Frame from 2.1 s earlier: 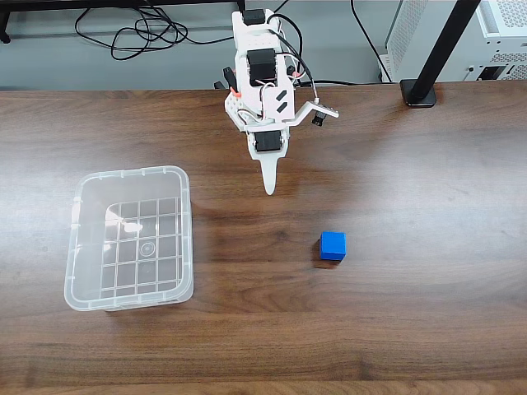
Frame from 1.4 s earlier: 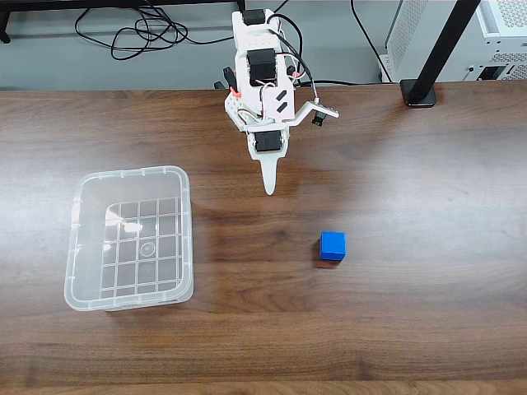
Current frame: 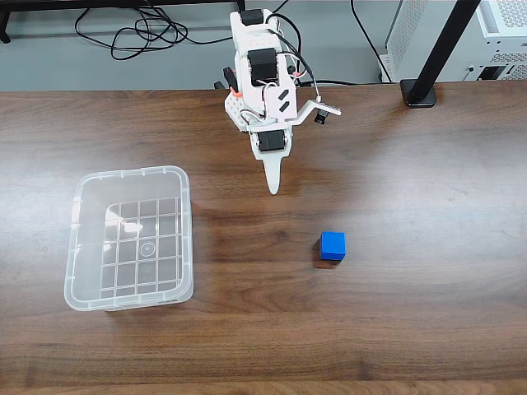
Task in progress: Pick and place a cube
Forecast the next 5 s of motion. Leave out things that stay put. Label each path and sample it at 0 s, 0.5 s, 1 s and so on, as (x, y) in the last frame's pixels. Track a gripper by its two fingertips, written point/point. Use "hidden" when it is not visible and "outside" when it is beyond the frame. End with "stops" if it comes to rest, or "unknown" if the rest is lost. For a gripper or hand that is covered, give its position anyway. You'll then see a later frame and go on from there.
white robot gripper: (273, 193)/(273, 188) (291, 196)/(291, 191) (295, 207)/(292, 192) (300, 251)/(299, 221) (338, 264)/(333, 233) (334, 264)/(331, 235) (331, 264)/(328, 236) (317, 265)/(319, 235) (323, 276)/(325, 242) (331, 274)/(327, 245) (339, 273)/(330, 247)

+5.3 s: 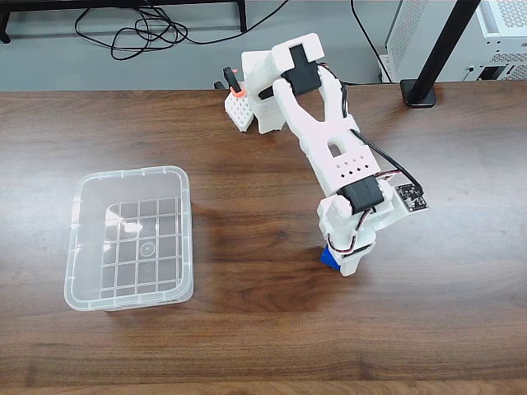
blue cube: (335, 255) (284, 271) (133, 253) (133, 246) (142, 253) stops
white robot gripper: (344, 272)/(331, 249) (288, 293)/(284, 264) (116, 276)/(137, 246) (117, 266)/(133, 239) (110, 284)/(137, 238) (198, 252)/(203, 214) (266, 222)/(257, 196) (275, 198)/(272, 189) (274, 192)/(273, 188) stops

